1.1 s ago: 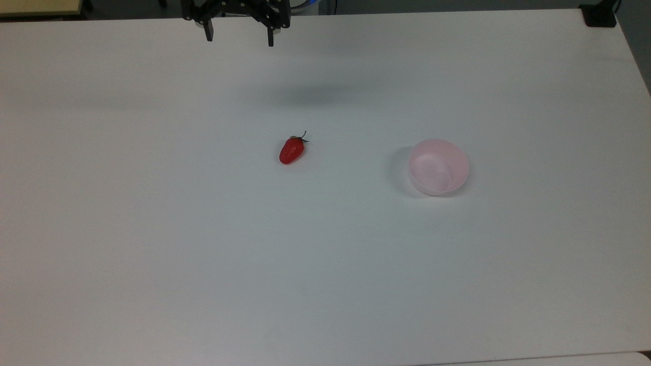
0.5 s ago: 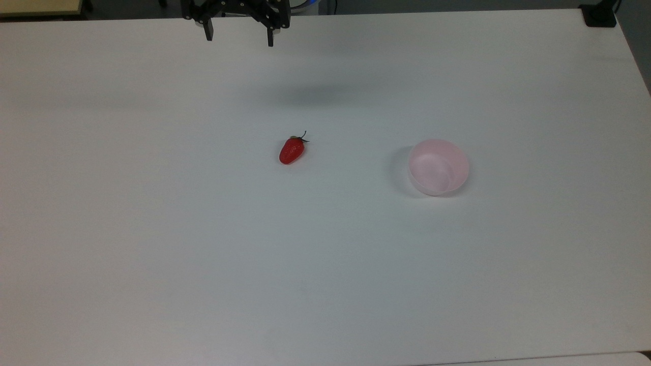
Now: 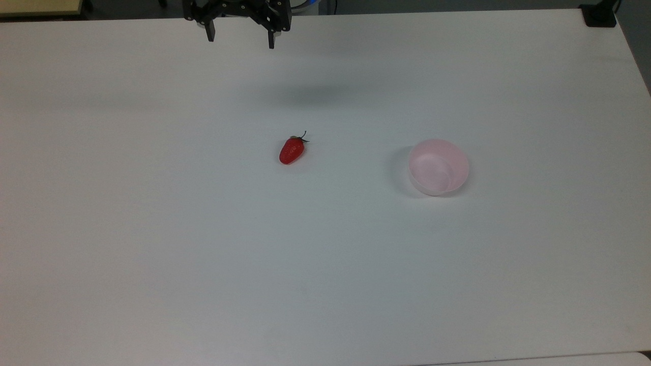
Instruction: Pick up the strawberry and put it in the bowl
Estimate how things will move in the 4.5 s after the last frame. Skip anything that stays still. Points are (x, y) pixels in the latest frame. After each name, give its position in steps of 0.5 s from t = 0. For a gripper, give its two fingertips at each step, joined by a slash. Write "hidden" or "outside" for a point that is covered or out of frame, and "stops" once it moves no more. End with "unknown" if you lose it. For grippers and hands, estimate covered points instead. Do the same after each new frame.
red strawberry: (292, 149) (292, 149) (292, 149) (292, 150) (298, 151) (328, 148) (390, 146) (431, 151) (431, 162) (427, 172)
gripper: (215, 37)/(269, 44) (235, 58)/(284, 68) (260, 107)/(301, 123) (276, 139)/(311, 155) (290, 149)/(308, 157) (316, 145)/(337, 151) (394, 138)/(417, 139) (422, 153)/(444, 153) (421, 161)/(446, 161) (418, 156)/(466, 154)

